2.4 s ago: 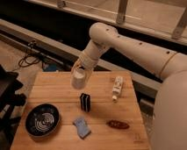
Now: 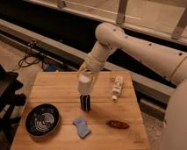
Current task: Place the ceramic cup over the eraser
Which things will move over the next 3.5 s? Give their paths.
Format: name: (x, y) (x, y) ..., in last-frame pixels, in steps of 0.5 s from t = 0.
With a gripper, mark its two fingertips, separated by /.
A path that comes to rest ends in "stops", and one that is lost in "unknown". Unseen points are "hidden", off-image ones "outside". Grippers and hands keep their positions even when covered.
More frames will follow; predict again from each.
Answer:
white ceramic cup: (85, 85) (85, 86) (85, 88) (85, 89) (85, 91) (85, 92) stops
robot's right gripper: (85, 84)/(82, 81) (85, 87)/(82, 84) (86, 89)/(83, 86) (86, 90)/(83, 87) (85, 91)/(83, 88) (85, 92)/(82, 89) (87, 95)/(79, 87) (91, 97)/(77, 84)

